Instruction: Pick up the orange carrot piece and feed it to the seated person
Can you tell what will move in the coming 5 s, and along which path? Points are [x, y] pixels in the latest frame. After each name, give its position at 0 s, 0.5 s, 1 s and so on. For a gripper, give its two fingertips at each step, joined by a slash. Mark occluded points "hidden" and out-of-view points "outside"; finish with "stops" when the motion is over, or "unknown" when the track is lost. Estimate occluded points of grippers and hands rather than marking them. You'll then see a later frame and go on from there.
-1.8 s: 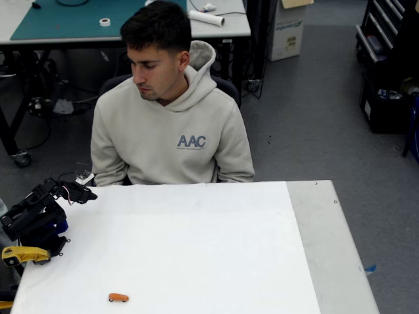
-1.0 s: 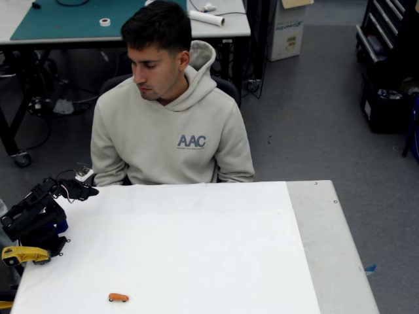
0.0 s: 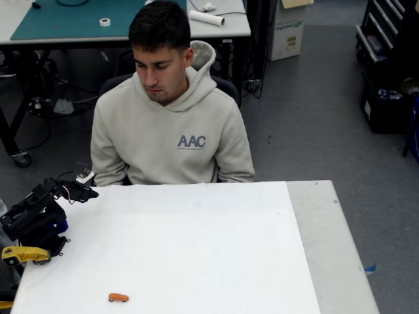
gripper: [99, 194]/[99, 194] [99, 195]/[99, 195] [99, 195]/[99, 195] [99, 195]/[99, 195] [99, 199]/[99, 199] [115, 195]/[115, 195] [128, 211]/[128, 211] [129, 234]/[129, 234] [126, 257]/[126, 257] [116, 277]/[116, 277] [109, 285]/[109, 285]

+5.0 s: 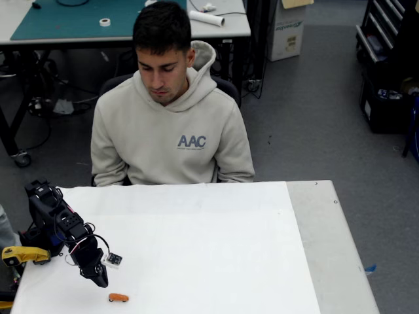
orange carrot piece: [118, 297] [118, 297] [118, 297] [118, 297] [118, 297] [118, 297] [119, 297] [121, 298] [124, 301] [126, 302] [134, 288]
gripper: [109, 285]/[109, 285] [110, 284]/[110, 284] [116, 280]/[114, 284] [116, 280]/[113, 287] [120, 287]/[117, 294] [119, 289]/[116, 297] [116, 292]/[113, 299] [114, 294]/[112, 298] [120, 299]/[118, 303] [121, 299]/[120, 303] [127, 291]/[126, 294]

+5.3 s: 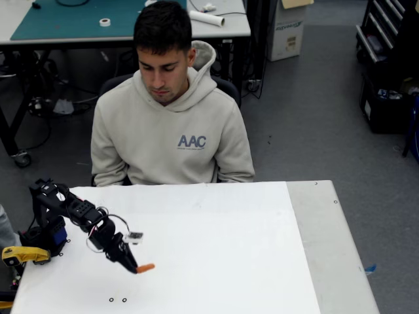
orange carrot piece: [145, 268] [159, 221] [173, 174] [178, 136] [169, 111] [161, 101] [159, 101] [162, 102] [161, 100] stops
gripper: [140, 268]/[139, 271] [165, 212]/[165, 214] [177, 173]/[178, 173] [182, 141]/[183, 139] [172, 114]/[171, 112] [165, 106]/[164, 103] [165, 106]/[164, 103] [164, 105]/[163, 102] [162, 103]/[161, 97] [171, 113]/[170, 105] [172, 115]/[172, 115]

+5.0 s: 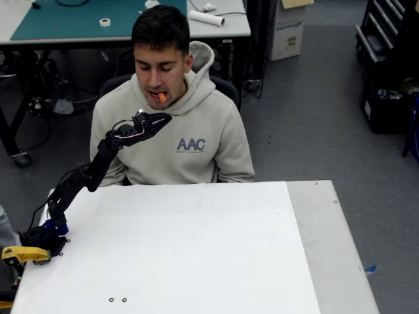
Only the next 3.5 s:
gripper: [172, 115]/[172, 115] [170, 113]/[170, 113] [163, 114]/[163, 114] [141, 130]/[141, 130] [118, 156]/[118, 156] [112, 174]/[112, 174] [108, 188]/[108, 188] [99, 194]/[99, 194]

